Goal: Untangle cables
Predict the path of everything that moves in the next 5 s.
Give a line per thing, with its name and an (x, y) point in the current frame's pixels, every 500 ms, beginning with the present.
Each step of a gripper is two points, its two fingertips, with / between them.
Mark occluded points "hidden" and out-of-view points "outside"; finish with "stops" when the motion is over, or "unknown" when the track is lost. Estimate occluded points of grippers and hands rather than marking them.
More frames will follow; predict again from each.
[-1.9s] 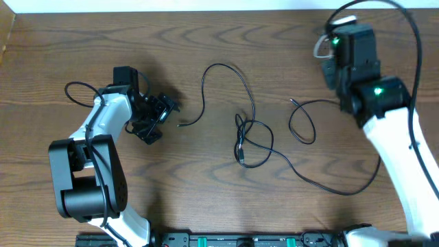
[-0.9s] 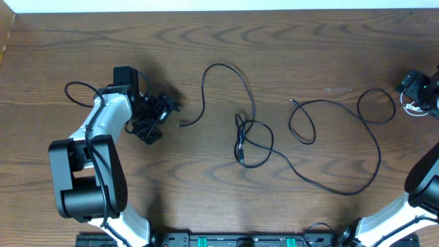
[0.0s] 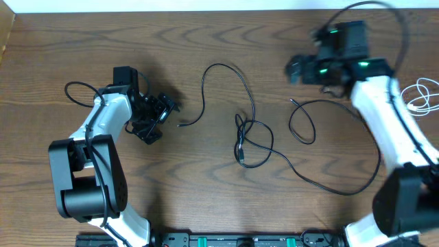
short black cable: (226, 108) (226, 108) (219, 98) (215, 86) (213, 79) (216, 73) (224, 70) (221, 83) (211, 100) (203, 112) (203, 112)
long black cable: (322, 141) (322, 141) (321, 136) (319, 126) (316, 117) (317, 114) (319, 115) (319, 127) (311, 135) (303, 139) (303, 139)
robot's left gripper: (161, 134)/(178, 110) (161, 134)/(178, 110) (161, 134)/(178, 110) (161, 134)/(178, 110) (161, 134)/(178, 110) (161, 131)/(178, 107) (172, 123)/(185, 104) (182, 116)/(199, 97) (189, 113)/(207, 96) (196, 107)/(221, 99) (206, 115)/(227, 114)
robot's right gripper: (286, 69)/(317, 71) (239, 114)/(251, 117) (230, 104)/(230, 104) (230, 87)/(230, 87) (230, 63)/(230, 63) (241, 57)/(241, 57) (256, 54)/(256, 54) (238, 102)/(238, 102) (216, 134)/(236, 122) (253, 105)/(280, 99) (256, 106)/(283, 111)

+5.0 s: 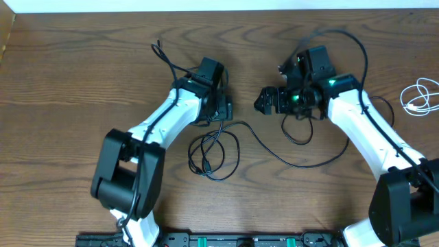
short black cable: (203, 112) (201, 113) (198, 115) (198, 117) (195, 116) (185, 113) (191, 116) (204, 131) (198, 137) (194, 132) (198, 129)
long black cable: (303, 139) (303, 139) (300, 139) (299, 138) (306, 128) (322, 107) (340, 86) (373, 115) (375, 133) (364, 130) (357, 128)
robot's left gripper: (206, 115)/(227, 114) (212, 118)/(213, 118) (208, 117)/(209, 117) (207, 117)/(208, 116) (196, 117)/(197, 117) (143, 122)/(144, 121) (127, 130)/(127, 130) (107, 154)/(108, 153) (109, 150)/(110, 148) (135, 130)/(147, 117) (148, 127)/(170, 110)
robot's right gripper: (256, 106)/(283, 111) (235, 118)/(252, 131) (227, 115)/(242, 130) (222, 116)/(232, 127) (243, 110)/(243, 110) (294, 67)/(294, 67) (377, 74)/(377, 74) outside (380, 81)/(380, 81) (299, 89)/(301, 90) (277, 98)/(302, 105)

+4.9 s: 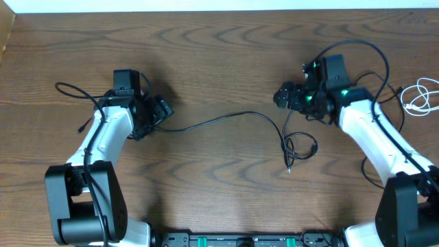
short black cable: (198, 129) (198, 129) (198, 129) (198, 129) (198, 129) (198, 129) (198, 129) (186, 127) (159, 120) (151, 118) (160, 125)
long black cable: (357, 128) (357, 128) (357, 128) (357, 128) (357, 128) (357, 128) (357, 128) (349, 125) (336, 123) stops
robot's left gripper: (147, 127)/(169, 110) (171, 122)/(193, 110) (237, 137)/(260, 141) (262, 138)/(289, 145) (273, 150)/(300, 158) (277, 153)/(298, 158) (285, 155)/(286, 155) (250, 135)/(251, 135) (169, 113)/(171, 112) (162, 120)/(163, 119) (172, 121)/(192, 113)
robot's right gripper: (276, 97)/(301, 105) (279, 131)/(294, 134) (281, 128)/(300, 131) (280, 116)/(295, 120) (278, 116)/(291, 120) (275, 120)/(287, 123) (276, 120)/(279, 121) (284, 111)/(284, 111) (290, 107)/(290, 107) (291, 107)/(291, 107) (283, 106)/(283, 106)

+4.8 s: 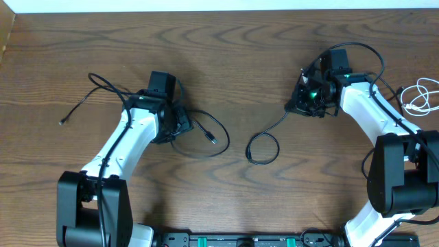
long black cable: (336, 124) (332, 121) (328, 115) (328, 111) (329, 107) (329, 104) (330, 102) (330, 100) (335, 104) (343, 114) (348, 120)
robot's left gripper: (170, 132)/(188, 124) (195, 119)/(216, 116) (222, 126)/(241, 129) (249, 138)/(257, 140) (251, 119)/(252, 119) (248, 106)/(249, 106) (253, 87)/(254, 87) (261, 96)/(262, 96) (233, 117)/(249, 112) (216, 121)/(235, 116) (213, 120)/(233, 116)
robot's right gripper: (286, 107)/(286, 107) (268, 100)/(268, 100) (261, 91)/(261, 91) (261, 91)/(261, 91) (258, 100)/(268, 106) (248, 117)/(260, 122) (253, 118)/(253, 118) (249, 98)/(249, 98) (267, 100)/(267, 100) (307, 107)/(307, 107) (379, 112)/(391, 119)

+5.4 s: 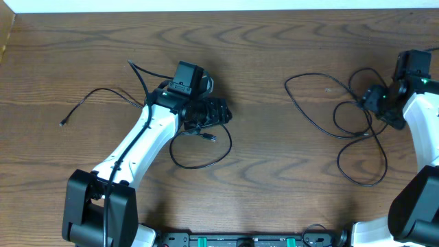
short black cable: (163, 128) (163, 128) (163, 128) (163, 128) (162, 130) (162, 132) (161, 133) (160, 135) (155, 143) stops
robot's left gripper: (211, 119)/(230, 115) (186, 112)/(208, 106) (160, 97)/(180, 88) (136, 97)/(153, 85) (139, 108)/(148, 101) (158, 118)/(163, 114) (162, 119)/(168, 115) (171, 121)/(175, 117) (202, 131)/(207, 129) (193, 117)/(194, 116) (125, 131)/(144, 110)
robot's right gripper: (361, 102)/(385, 115) (290, 96)/(313, 98) (242, 107)/(267, 100) (218, 120)/(244, 105) (215, 122)/(241, 108) (215, 141)/(242, 137) (208, 154)/(232, 160) (219, 151)/(229, 156) (219, 147)/(226, 150) (228, 136)/(228, 136) (231, 134)/(231, 134)

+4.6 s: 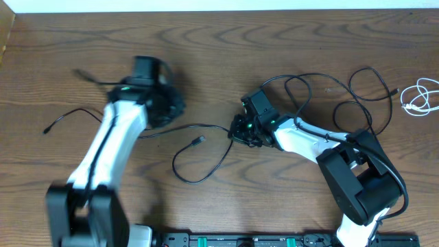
short black cable: (156, 142) (156, 139) (159, 137) (166, 133) (181, 128) (193, 127) (197, 127) (202, 125) (212, 120) (240, 115) (263, 116)
robot's left gripper: (177, 111)/(180, 108) (123, 134)/(141, 113) (115, 134)/(130, 112) (159, 113)/(160, 112) (200, 128)/(201, 127) (221, 132)/(222, 131) (222, 130)/(223, 130) (224, 129)/(224, 128) (226, 132)/(234, 126) (220, 136)/(234, 127) (216, 136)/(232, 127)
robot's right gripper: (230, 134)/(230, 134) (231, 134)/(231, 134) (231, 134)/(231, 134) (230, 131)/(230, 131) (226, 111)/(226, 111) (218, 118)/(223, 120) (220, 126)/(228, 132) (221, 126)/(228, 132) (229, 118)/(229, 118) (280, 105)/(280, 105) (289, 93)/(301, 112)

